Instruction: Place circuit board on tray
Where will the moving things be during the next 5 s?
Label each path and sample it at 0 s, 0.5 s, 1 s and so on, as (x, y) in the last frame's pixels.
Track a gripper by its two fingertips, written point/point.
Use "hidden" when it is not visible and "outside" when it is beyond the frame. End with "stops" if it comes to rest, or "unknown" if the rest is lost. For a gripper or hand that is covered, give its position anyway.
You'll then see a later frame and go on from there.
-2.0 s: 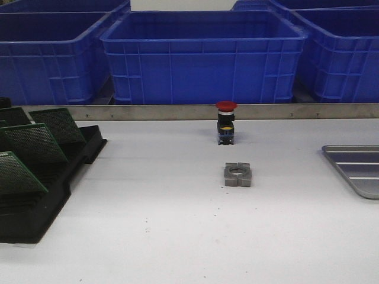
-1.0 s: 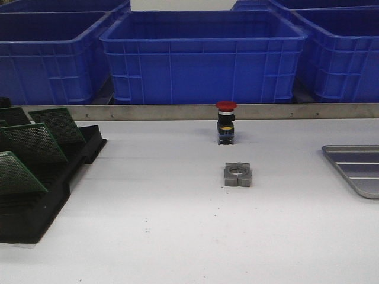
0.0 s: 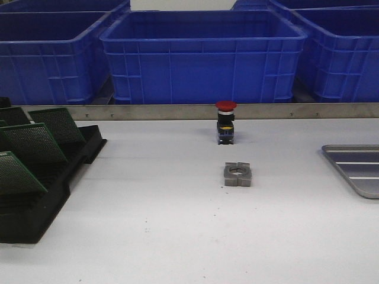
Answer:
green perforated circuit board: (5, 174) (5, 174) (5, 171) (23, 106) (113, 73) (162, 73) (162, 73) (162, 73) (162, 73) (160, 76) (185, 84)
robot's left gripper: outside outside (2, 165)/(1, 167) (17, 98)/(17, 99) (104, 64)/(104, 64) (150, 62)/(150, 62) (150, 61)/(150, 61) (150, 61)/(150, 61) (150, 61)/(150, 61) (150, 61)/(150, 61) (149, 58)/(153, 63)
robot's right gripper: outside outside outside outside outside outside outside (374, 62)/outside (229, 77)/(240, 70) (181, 82)/(184, 82) (184, 89)/(184, 89)

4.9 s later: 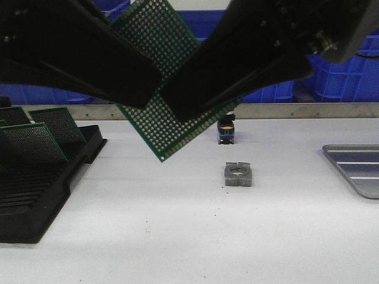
green perforated circuit board: (161, 76) (280, 120) (371, 102) (371, 139) (372, 166) stops
green perforated circuit board: hidden hidden hidden hidden hidden hidden hidden hidden hidden (50, 130) (150, 114)
robot's left gripper: (149, 59)/(152, 63) (149, 57)/(153, 63) (148, 56)/(154, 62) (148, 56)/(154, 62) (137, 58)/(142, 67) (4, 85)/outside outside outside outside (21, 113)/(21, 113) (159, 58)/(159, 58)
robot's right gripper: (180, 83)/(180, 83) (286, 121)/(286, 121) (377, 108)/(377, 108) outside outside outside outside outside outside (374, 71)/outside (306, 102)/(315, 93)

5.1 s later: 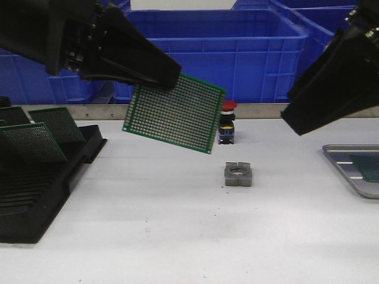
green perforated circuit board: (175, 110) (204, 108) (206, 105) (223, 122) (329, 105) (374, 125) (377, 168) stops
robot's left gripper: (173, 65)/(173, 65) (201, 52)/(201, 52) (206, 40)/(206, 40) (204, 32)/(218, 10) (203, 27)/(220, 2) (203, 27)/(220, 2) (203, 26)/(220, 0) (175, 6)/(175, 5) outside outside outside
robot's right gripper: (294, 104)/(299, 94) (250, 91)/(252, 89) (248, 91)/(248, 91) (262, 110)/(262, 110) (344, 101)/(345, 101) outside outside outside outside outside outside

